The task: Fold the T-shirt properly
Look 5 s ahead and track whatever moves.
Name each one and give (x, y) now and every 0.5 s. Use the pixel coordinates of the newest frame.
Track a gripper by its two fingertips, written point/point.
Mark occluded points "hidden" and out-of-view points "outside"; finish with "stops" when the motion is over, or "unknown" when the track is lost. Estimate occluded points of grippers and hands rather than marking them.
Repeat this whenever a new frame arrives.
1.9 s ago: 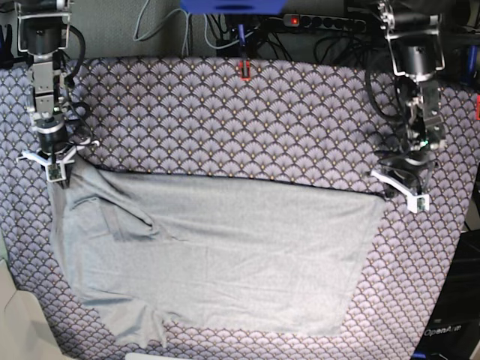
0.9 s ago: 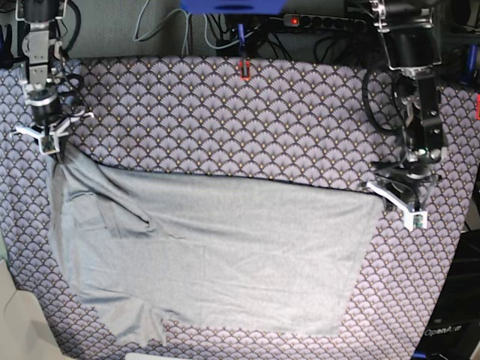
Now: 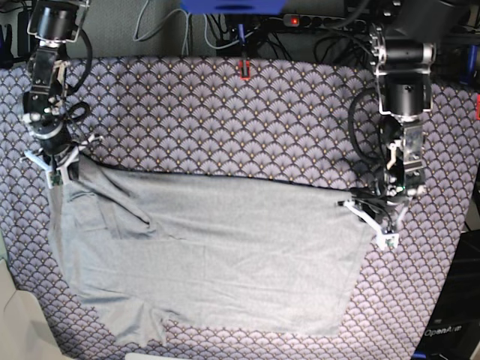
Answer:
grey T-shirt: (205, 249) (205, 248) (204, 247) (204, 247) (203, 247) (203, 246) (201, 242) (196, 234) (192, 229) (189, 223) (189, 223)
robot's left gripper: (358, 214)/(358, 214) (369, 197)/(369, 197) (373, 187)/(373, 187) (373, 203)/(373, 203) (359, 218)/(358, 218) (358, 205)/(358, 205) (358, 192)/(358, 192) (359, 167)/(358, 167) (361, 147)/(361, 147) (374, 140)/(374, 140) (358, 223)/(358, 223)
robot's right gripper: (79, 175)/(77, 176) (87, 154)/(86, 154) (82, 138)/(81, 138) (75, 177)/(73, 178) (88, 193)/(86, 194) (85, 166)/(84, 167) (77, 143)/(75, 143) (53, 124)/(52, 124) (52, 104)/(51, 104) (55, 104)/(53, 104) (55, 107)/(53, 107)

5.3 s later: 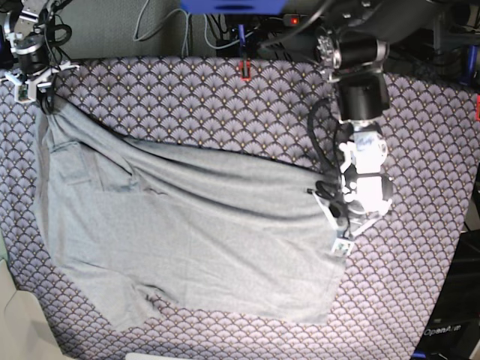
robot's left gripper: (334, 207)/(334, 207) (340, 189)/(339, 189) (338, 164)/(338, 164) (353, 142)/(353, 142) (362, 140)/(362, 140) (363, 145)/(363, 145) (374, 142)/(374, 142) (379, 142)/(379, 142) (382, 136)/(366, 143) (380, 158)/(370, 168) (365, 147)/(354, 155)
robot's right gripper: (55, 107)/(53, 107) (54, 108)/(53, 108) (54, 109)/(53, 109) (55, 109)/(53, 110) (56, 109)/(55, 110) (32, 137)/(31, 137) (19, 119)/(10, 114) (36, 98)/(20, 88) (41, 93)/(24, 83) stops

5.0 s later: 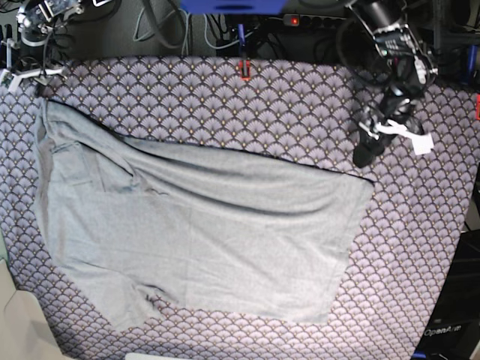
robot's left gripper: (365, 147)/(354, 155) (384, 127)/(376, 135) (378, 165)/(370, 174) (369, 169)/(362, 182) (361, 185)/(356, 197) (374, 173)/(371, 188) (379, 175)/(378, 192) (379, 177)/(380, 196) (363, 183)/(363, 203) (371, 191)/(371, 192) (371, 187)/(371, 188)
robot's right gripper: (40, 93)/(24, 83) (42, 97)/(26, 88) (44, 99)/(27, 89) (44, 99)/(27, 89) (46, 102)/(29, 92) (45, 102)/(28, 93) (45, 102)/(28, 93) (45, 102)/(28, 92) (45, 101)/(28, 92) (43, 99)/(30, 92) (43, 100)/(31, 94)

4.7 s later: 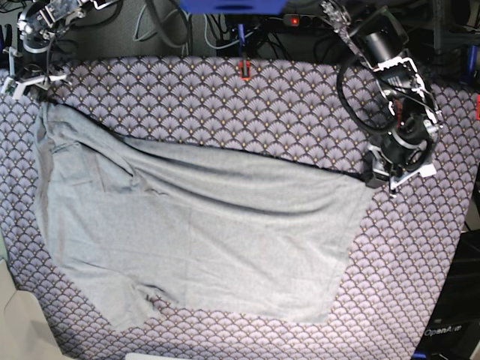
grey T-shirt: (189, 223) (189, 223) (189, 223) (189, 223) (189, 223) (189, 223) (189, 223) (189, 223) (189, 223) (188, 222) (190, 207)
robot's left gripper: (371, 187)/(371, 188) (370, 187)/(370, 188) (371, 187)/(370, 188) (371, 188)/(370, 188) (370, 188)/(370, 188) (370, 188)/(370, 188) (370, 188)/(370, 188) (370, 188)/(370, 189) (371, 189)/(371, 189) (377, 201)/(377, 201) (386, 174)/(386, 174)
robot's right gripper: (42, 99)/(30, 92) (46, 106)/(30, 99) (50, 115)/(32, 108) (45, 111)/(28, 104) (27, 117)/(7, 110) (57, 110)/(29, 110) (70, 104)/(43, 106) (75, 116)/(48, 117) (66, 116)/(59, 116) (51, 120)/(49, 120) (40, 107)/(38, 107)

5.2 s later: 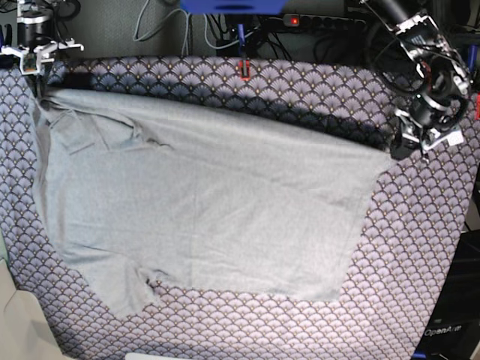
grey T-shirt: (192, 198) (184, 190) stops
robot's left gripper: (398, 158)/(398, 158) (404, 135)/(404, 135) (408, 161)/(408, 161) (380, 192)/(380, 192) (318, 187)/(318, 187) (367, 156)/(367, 156) (370, 156)/(370, 156) (369, 186)/(369, 186) (369, 208)/(369, 208) (364, 196)/(364, 197) (364, 197)/(364, 197)
robot's right gripper: (39, 94)/(37, 94) (22, 86)/(19, 86) (12, 90)/(9, 89) (15, 90)/(7, 89) (18, 113)/(10, 111) (17, 113)/(9, 111) (9, 141)/(1, 138) (37, 155)/(22, 150) (43, 163)/(25, 162) (79, 126)/(61, 127) (96, 117)/(79, 118)

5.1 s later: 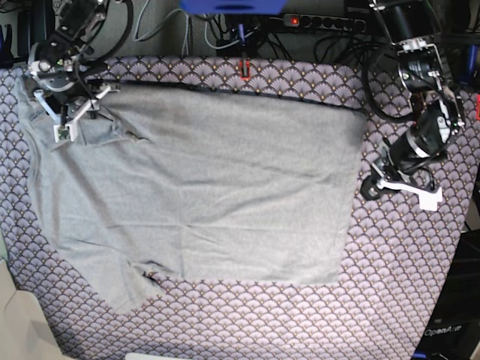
robot's left gripper: (364, 197)/(364, 197) (364, 197)/(363, 197) (363, 194)/(363, 194) (362, 191)/(362, 191) (365, 220)/(365, 220) (338, 222)/(338, 222) (359, 230)/(359, 230) (347, 274)/(347, 274) (330, 282)/(330, 282) (334, 269)/(334, 269) (333, 253)/(332, 253)
robot's right gripper: (95, 115)/(78, 116) (80, 130)/(78, 130) (95, 168)/(93, 169) (99, 166)/(94, 168) (92, 169)/(76, 175) (86, 174)/(70, 180) (83, 182)/(67, 189) (92, 272)/(78, 277) (91, 276)/(78, 279) (84, 248)/(72, 250) (84, 245)/(72, 248)

